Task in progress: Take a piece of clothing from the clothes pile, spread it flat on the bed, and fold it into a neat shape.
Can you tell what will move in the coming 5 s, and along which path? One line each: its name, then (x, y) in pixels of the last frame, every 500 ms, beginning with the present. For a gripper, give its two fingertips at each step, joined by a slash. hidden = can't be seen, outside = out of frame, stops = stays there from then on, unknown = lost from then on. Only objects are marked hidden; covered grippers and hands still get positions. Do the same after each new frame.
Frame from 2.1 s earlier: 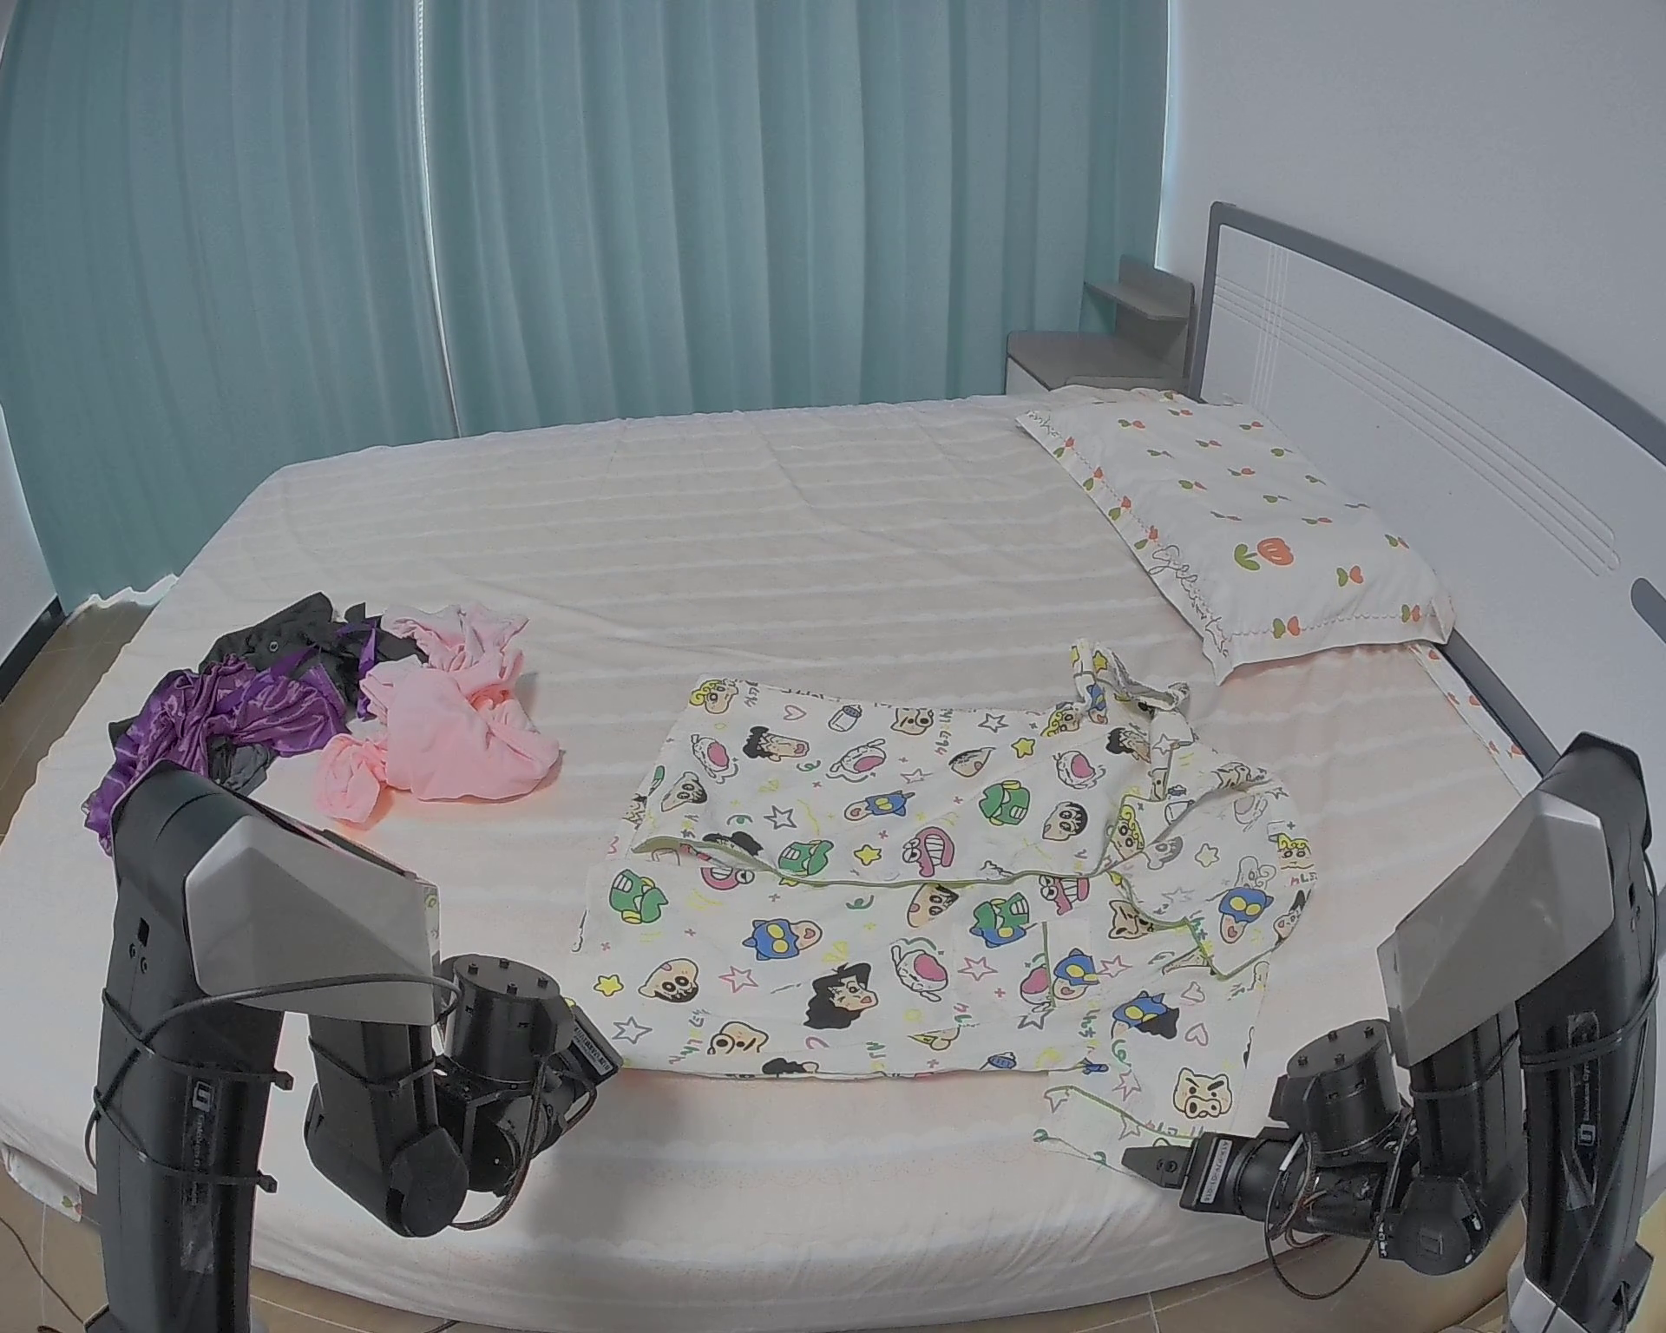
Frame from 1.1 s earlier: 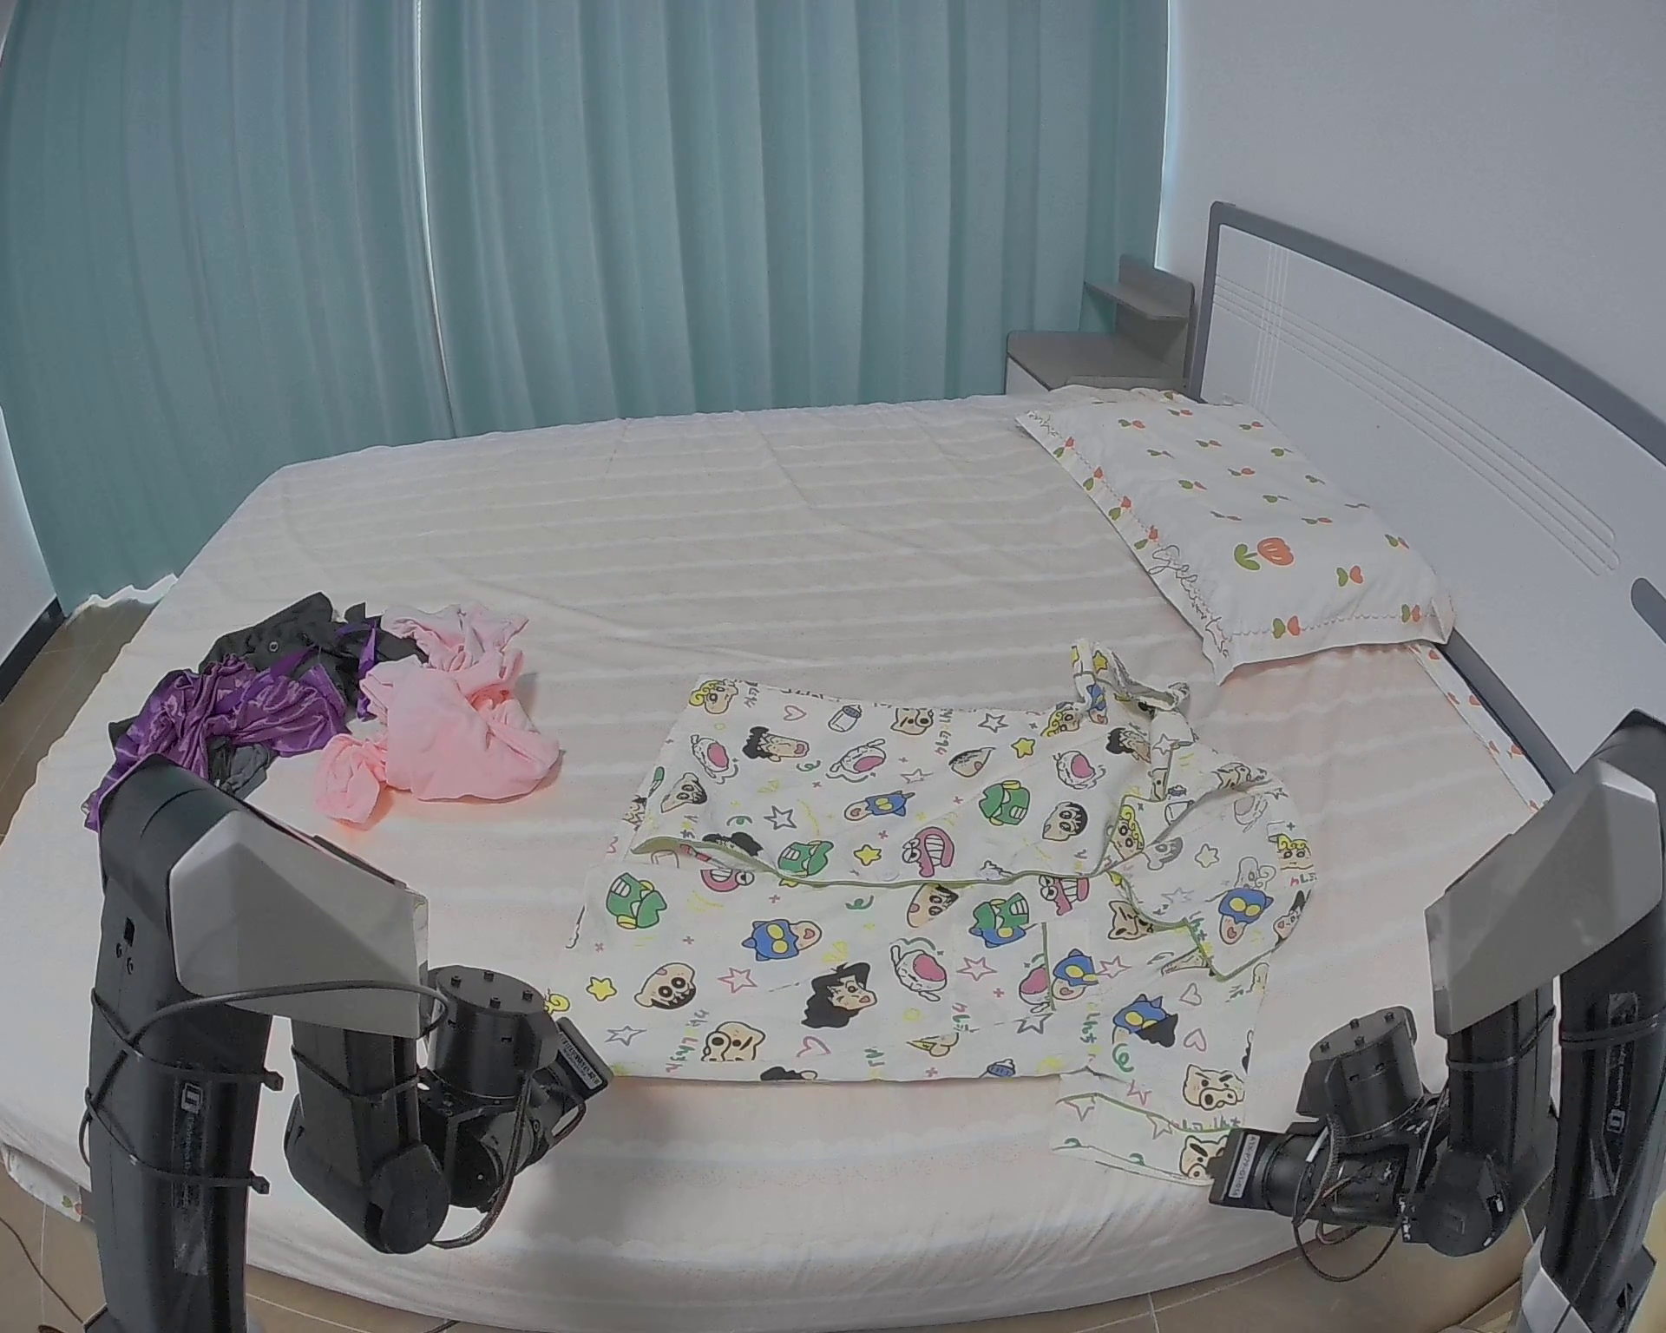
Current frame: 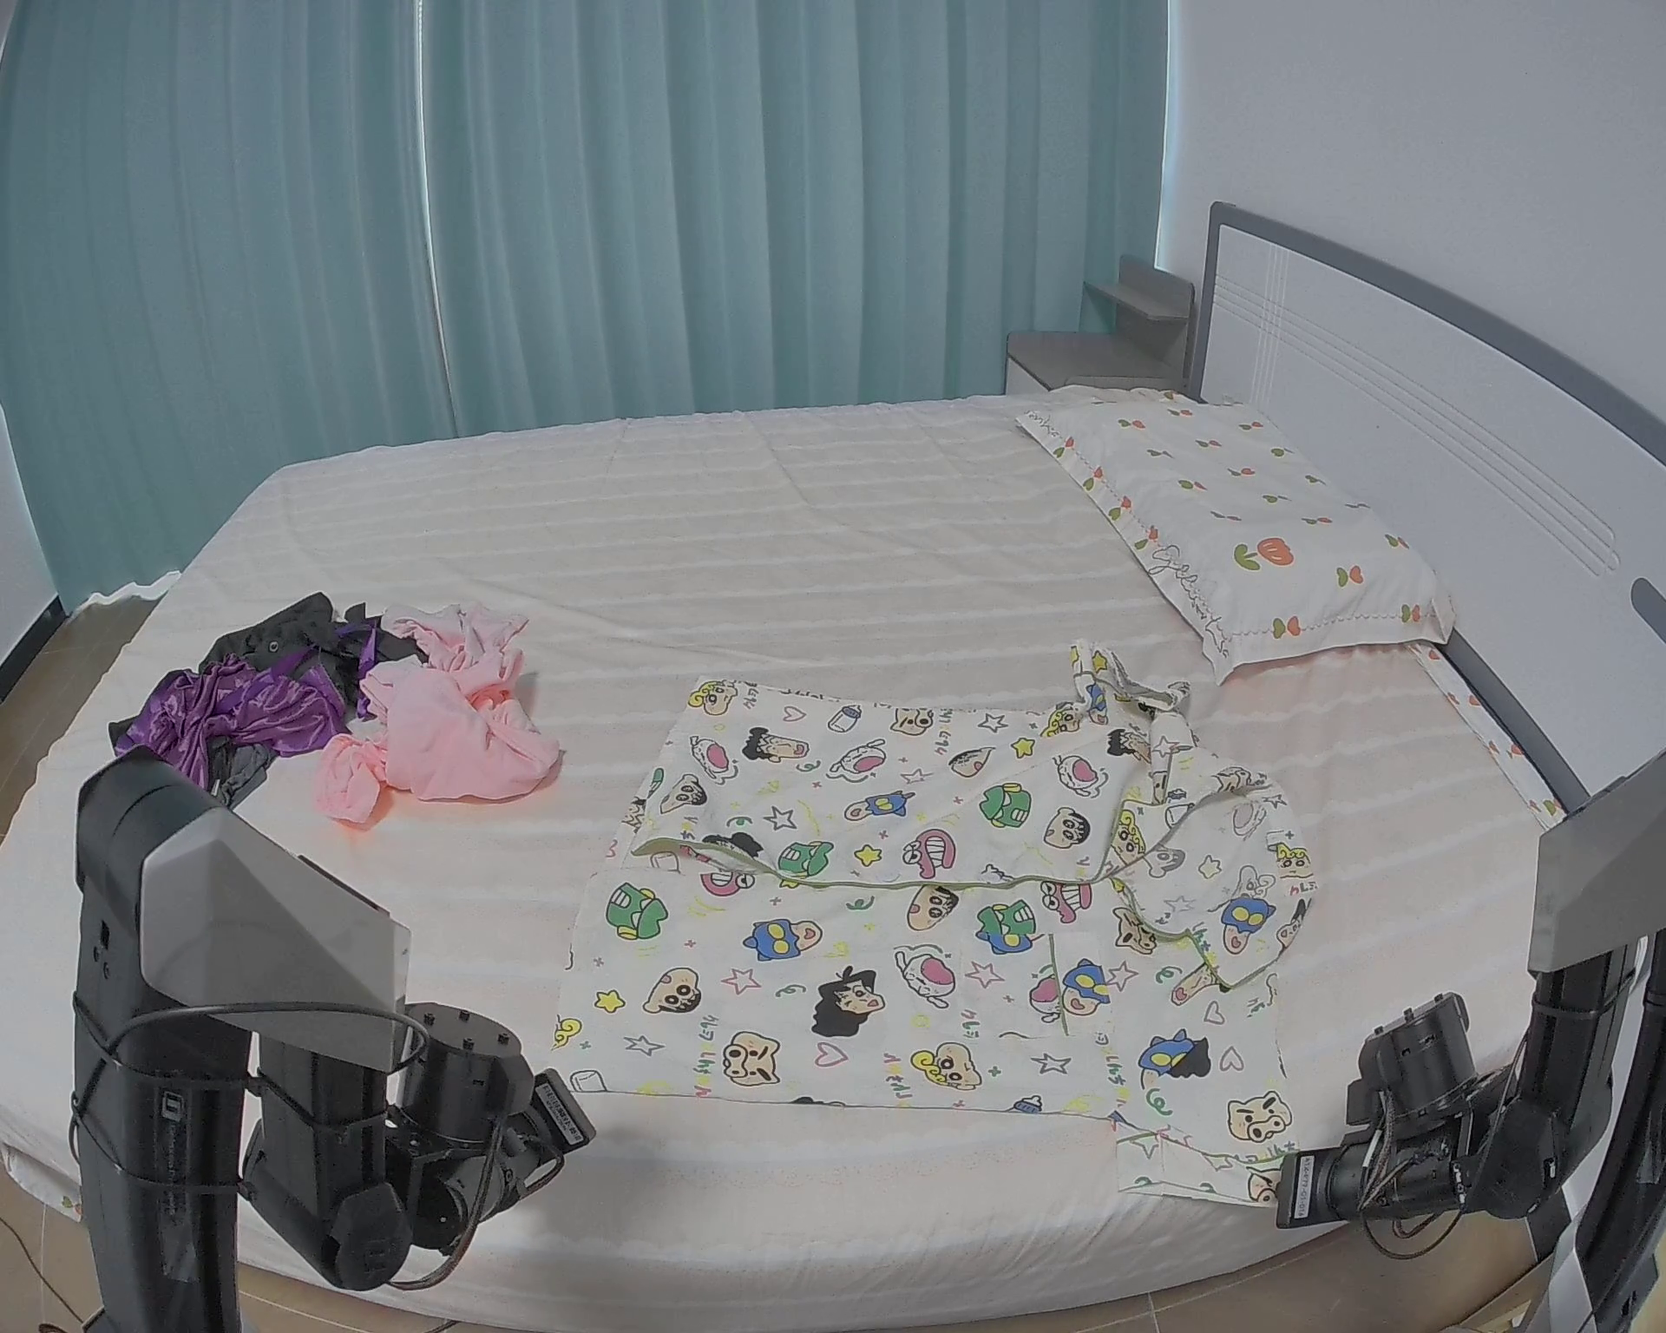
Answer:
white cartoon-print shirt: (947, 916) (947, 916) (947, 916) (947, 916) (947, 919) (934, 953) (924, 1000) (917, 1026) (916, 1026) (923, 1008) (933, 982)
robot's left gripper: (549, 1097)/(553, 1095) (510, 1087)/(596, 1048) (549, 1056)/(638, 1036) (596, 1052)/(617, 1048) (588, 1088)/(592, 1088) (550, 1138)/(555, 1137) (542, 1206)/(548, 1206) (528, 1259)/(534, 1260) (523, 1223)/(529, 1223) (516, 1184)/(522, 1184) (546, 1060)/(552, 1058)
robot's right gripper: (1284, 1190)/(1289, 1189) (1281, 1190)/(1286, 1190) (1269, 1198)/(1274, 1197) (1266, 1203)/(1271, 1202) (1274, 1211)/(1279, 1210) (1296, 1230)/(1301, 1228) (1309, 1253)/(1314, 1251) (1321, 1268)/(1326, 1266) (1327, 1227)/(1332, 1225) (1337, 1168)/(1342, 1166) (1322, 1100)/(1327, 1099)

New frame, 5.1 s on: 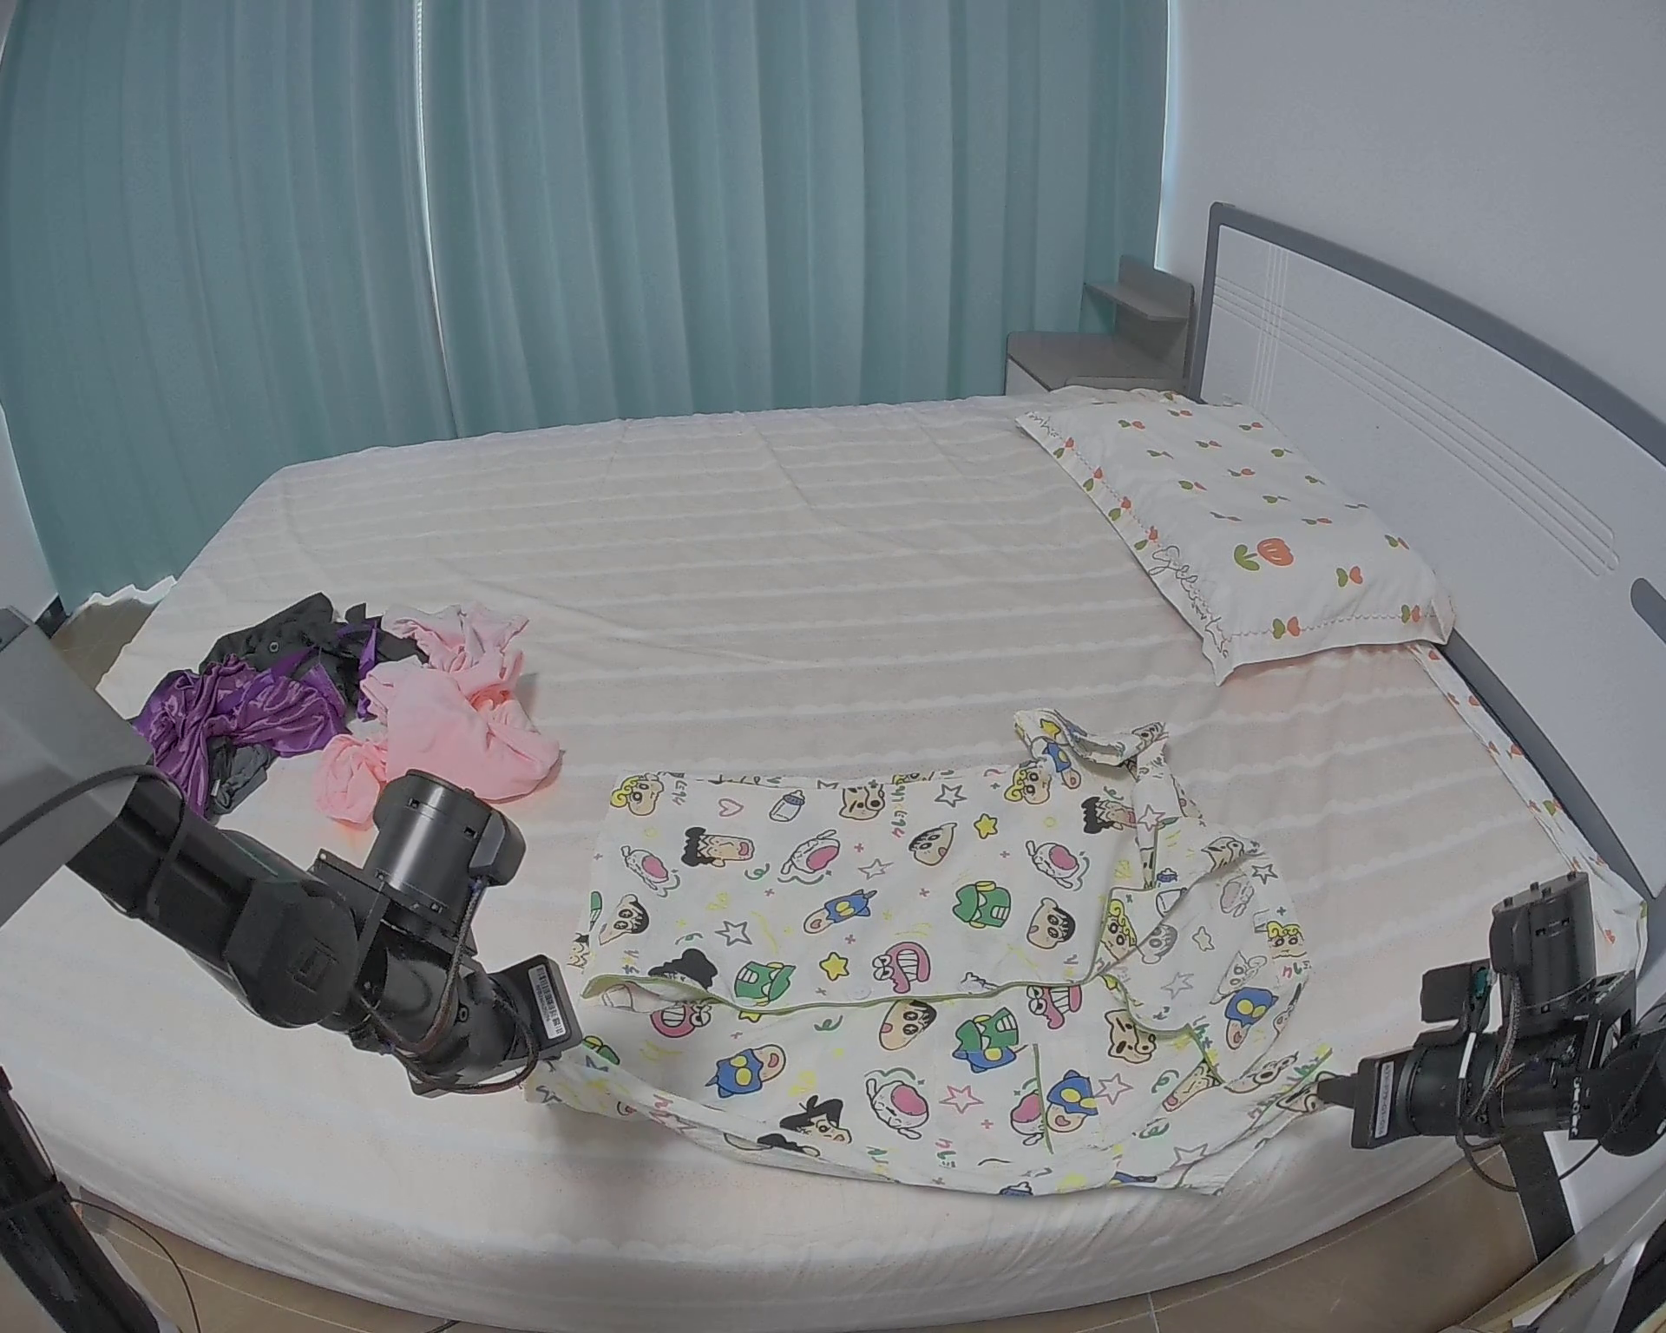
white cartoon-print shirt: (934, 976) (934, 953) (931, 944) stops
robot's left gripper: (546, 1054)/(552, 1052) (568, 1016)/(573, 1013) (575, 978)/(580, 974) (583, 967)/(587, 963) (586, 956)/(597, 947) (539, 980)/(620, 901) (497, 1023)/(561, 920) (483, 1033)/(526, 919) (479, 1041)/(523, 928) stops
robot's right gripper: (1324, 1078)/(1328, 1077) (1328, 993)/(1332, 993) (1310, 941)/(1314, 942) (1280, 893)/(1284, 895) (1266, 896)/(1271, 899) (1253, 840)/(1315, 908) (1243, 845)/(1284, 942) (1197, 934)/(1252, 1013) (1191, 960)/(1250, 1032) (1201, 968)/(1265, 1037) (1177, 941)/(1236, 1017)

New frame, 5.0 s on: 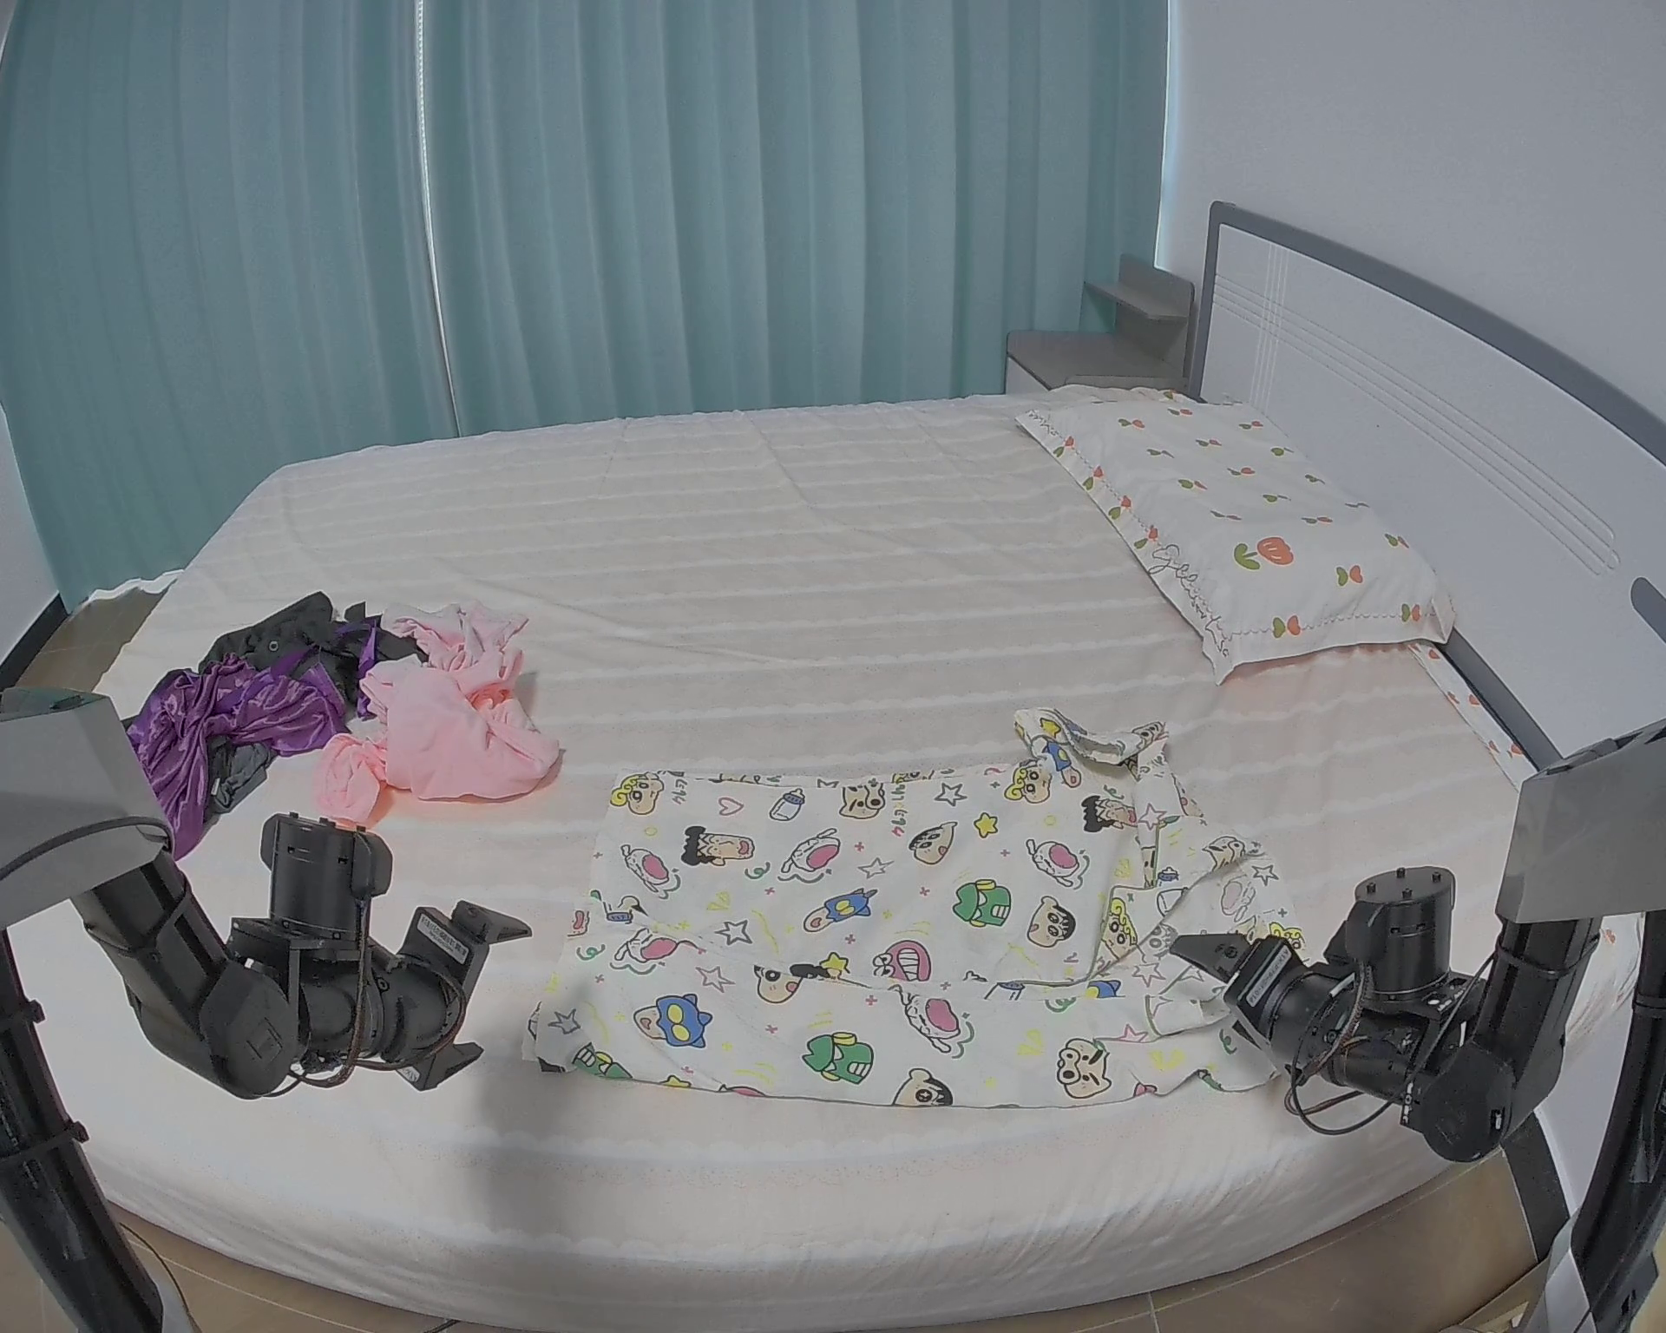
robot's right gripper: (1177, 941)/(1236, 1017) (1190, 975)/(1205, 993) (1181, 1001)/(1184, 1004) (1158, 1004)/(1161, 1007) (1160, 1043)/(1163, 1045) (1098, 1082)/(1194, 1122) (1205, 1002)/(1285, 1049) (1229, 988)/(1303, 1038) (1262, 1021)/(1265, 1023) (1255, 1037)/(1259, 1039) (1244, 1052)/(1248, 1053)

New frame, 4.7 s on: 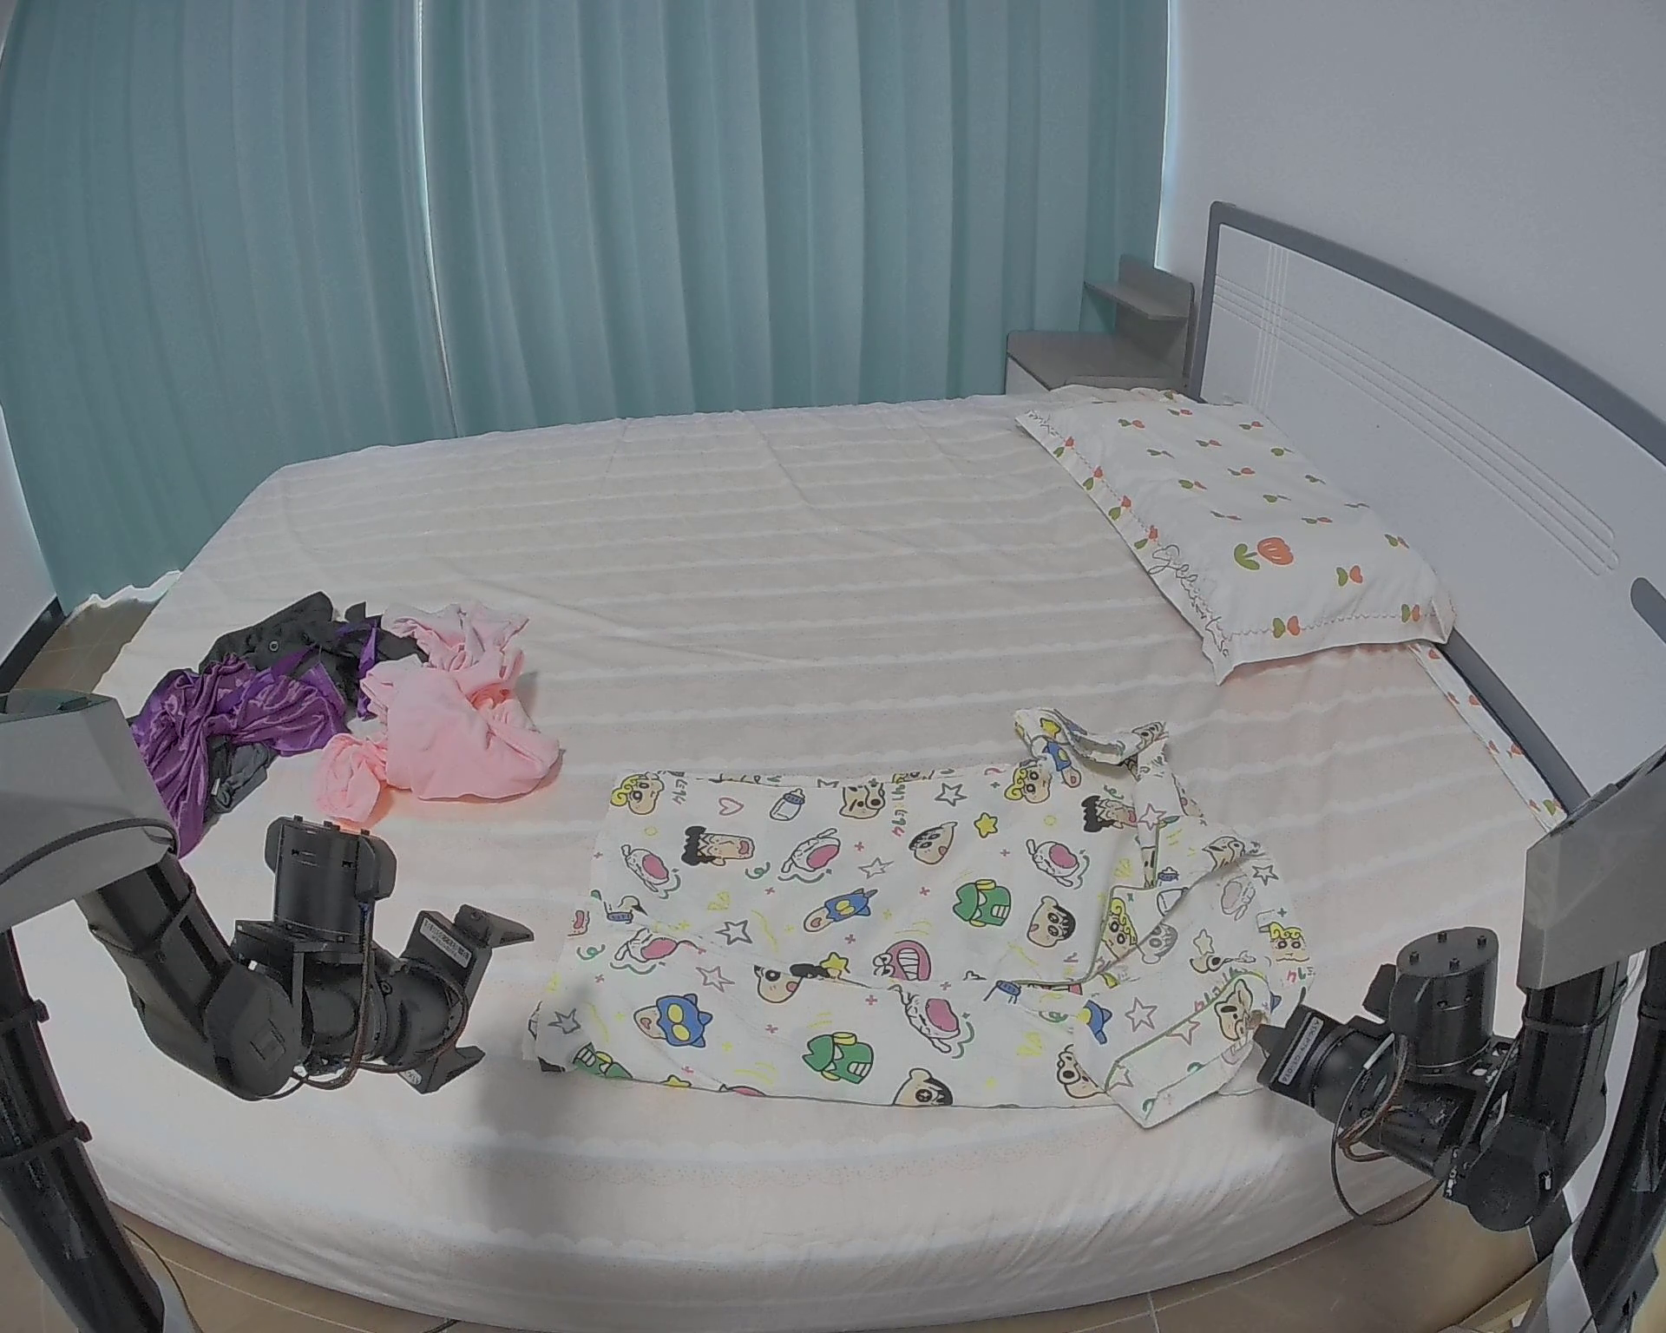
robot's left gripper: (480, 1050)/(526, 940) (480, 1051)/(526, 941) (480, 1051)/(527, 941) (480, 1051)/(526, 940) (480, 1050)/(526, 940) (481, 1050)/(529, 941) (486, 1058)/(540, 954) (485, 1018)/(568, 958) (536, 1006)/(630, 987) (529, 1004)/(620, 982) (564, 1013)/(584, 1008)
robot's right gripper: (1262, 1028)/(1265, 1030) (1254, 1077)/(1258, 1078) (1275, 1104)/(1279, 1105) (1251, 1059)/(1343, 1082) (1300, 965)/(1385, 998) (1188, 946)/(1256, 1004) (1168, 952)/(1231, 1012) (1192, 923)/(1244, 994) (1198, 943)/(1249, 1016) (1187, 954)/(1240, 1025) (1184, 958)/(1238, 1029)

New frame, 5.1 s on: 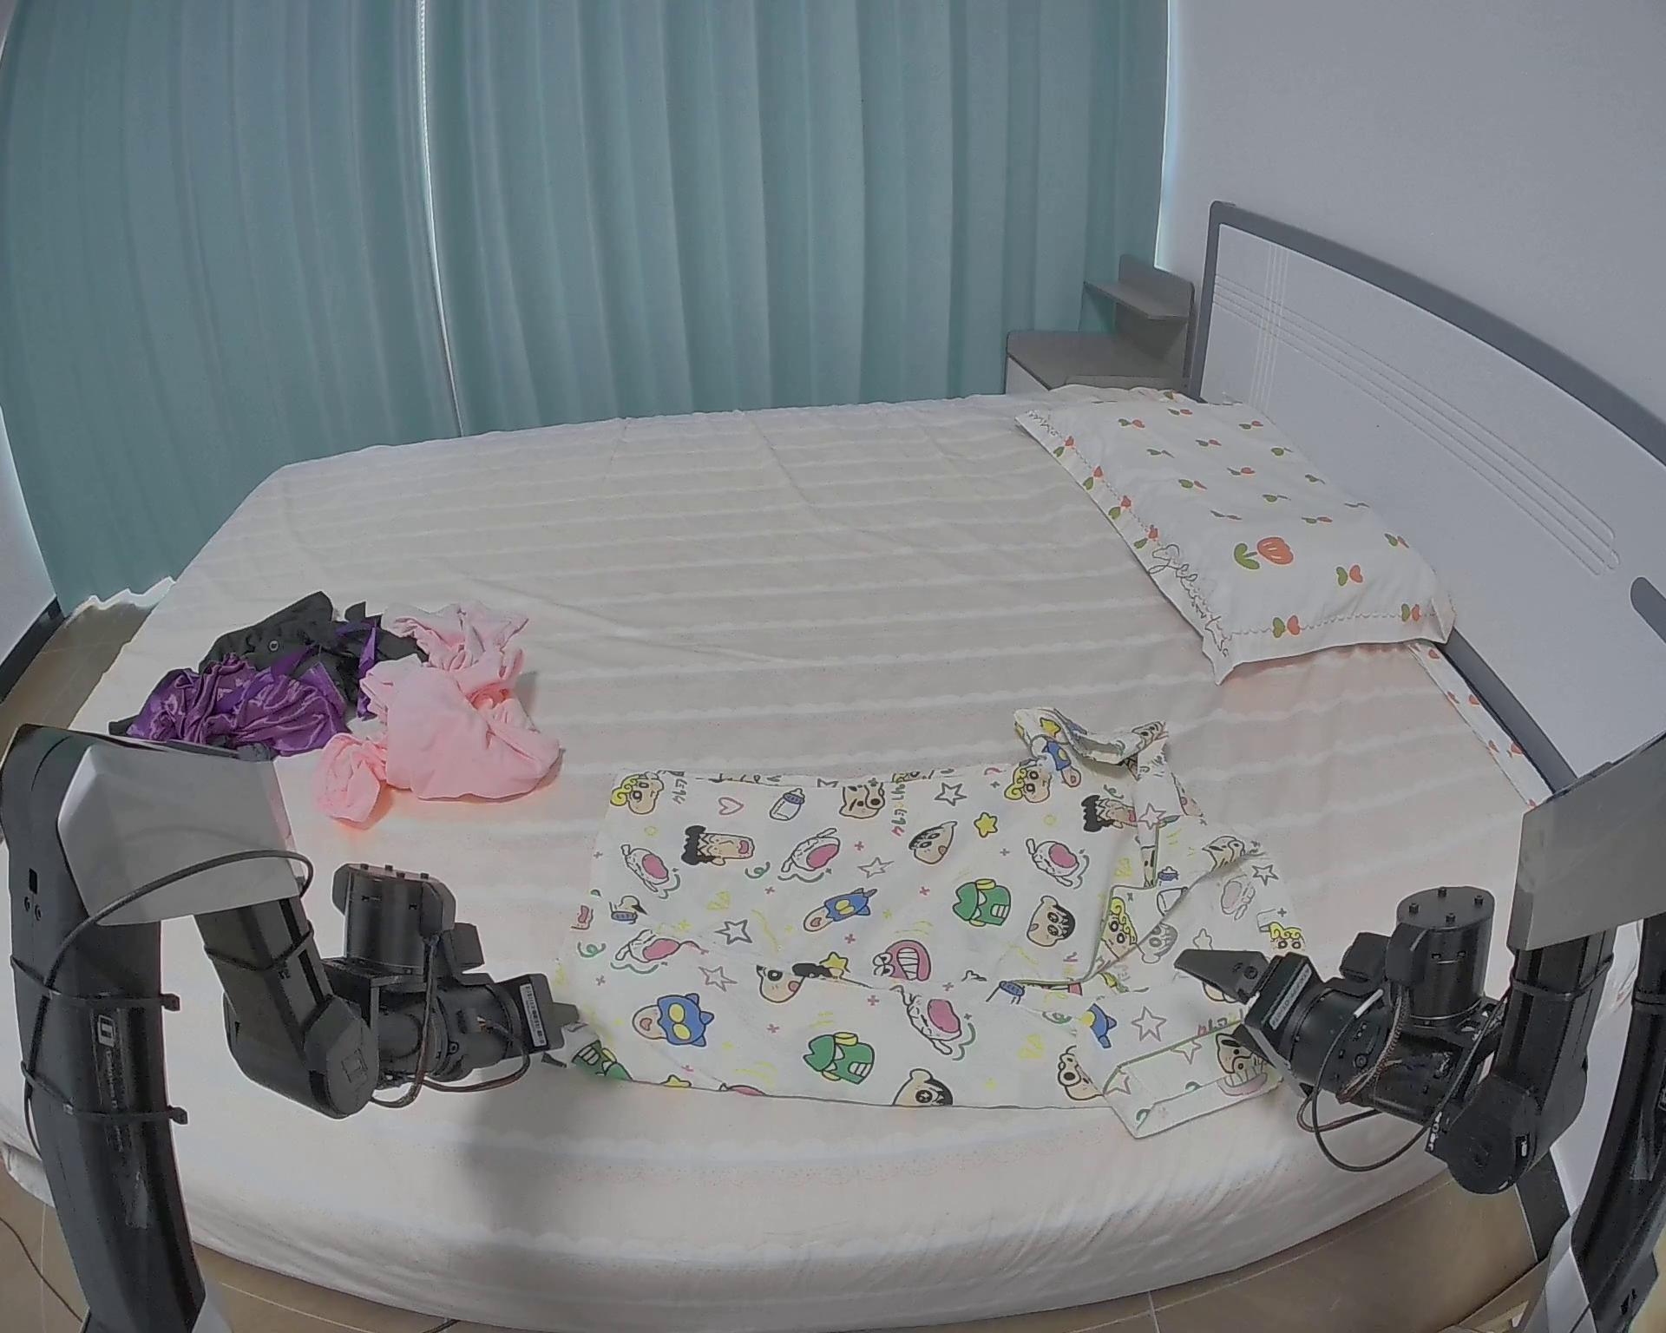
white cartoon-print shirt: (932, 942) (927, 945) (919, 948) (919, 948) (919, 948) (919, 948) (919, 948) (919, 948) (919, 948) (880, 958) (886, 991)
robot's left gripper: (559, 1016)/(564, 1014) (540, 1057)/(545, 1056) (532, 1081)/(544, 1078) (502, 1013)/(594, 989) (566, 990)/(571, 989) (542, 1016)/(546, 1015) (525, 1027)/(529, 1026) (499, 1025)/(503, 1022) (497, 1009)/(500, 1006) (511, 1012)/(514, 1008) (527, 1011)/(531, 1007)

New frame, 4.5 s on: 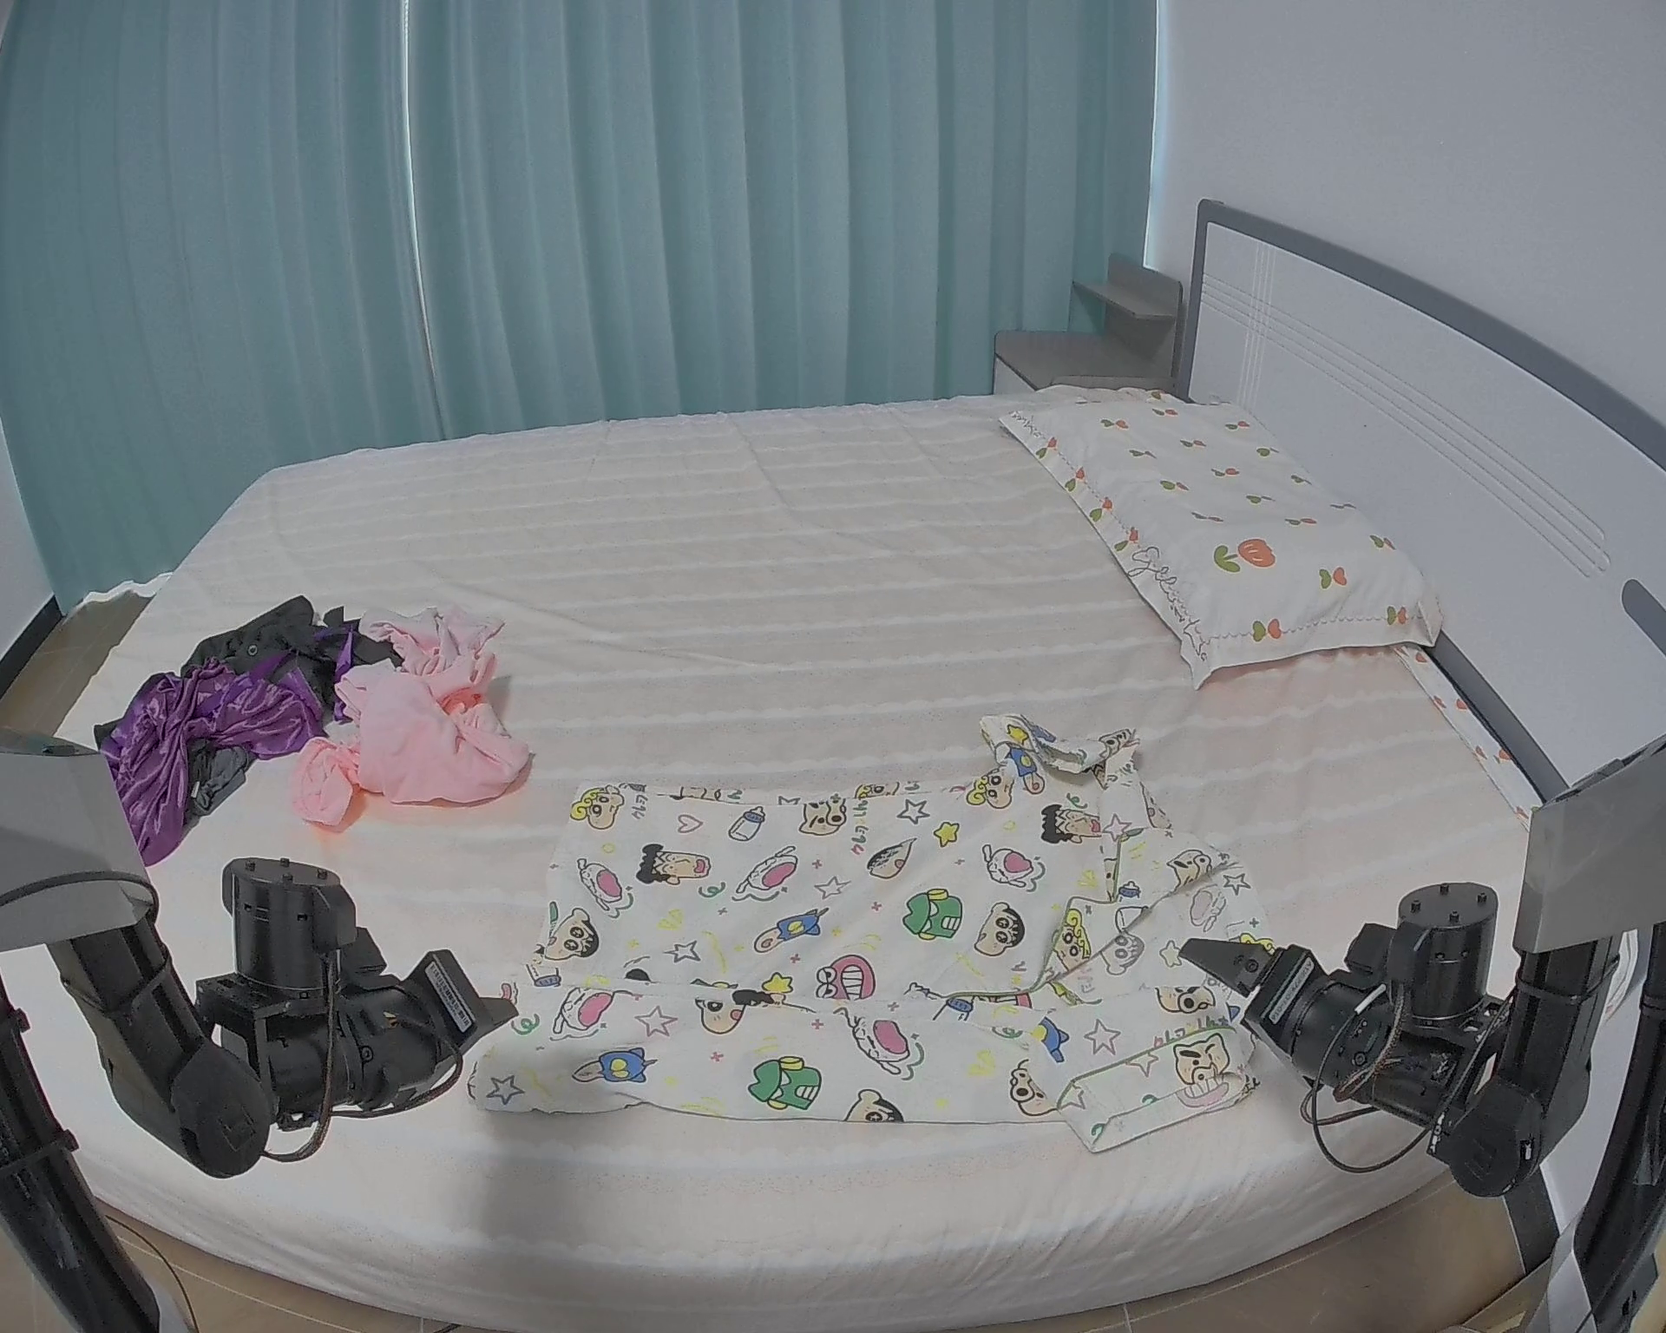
white cartoon-print shirt: (880, 958) (886, 991) (893, 1023) stops
robot's left gripper: (511, 1012)/(514, 1008) (527, 1011)/(531, 1007) (527, 1011)/(530, 1008) (521, 1019)/(524, 1015) (510, 1018)/(512, 1015) (504, 1016)/(507, 1013) (503, 1014)/(506, 1011) (503, 1015)/(506, 1011) (504, 979)/(507, 975) (535, 828)/(538, 825) (538, 851)/(624, 798)
robot's right gripper: (1189, 948)/(1247, 1016) (1190, 943)/(1250, 1011) (1166, 815)/(1225, 886) (1073, 784)/(1141, 853) (1024, 783)/(1094, 846) (1097, 758)/(1100, 761) (1130, 697)/(1133, 700) (1121, 659)/(1180, 719) (1145, 773)/(1214, 829) (1192, 843)/(1256, 912) (1217, 861)/(1265, 937)

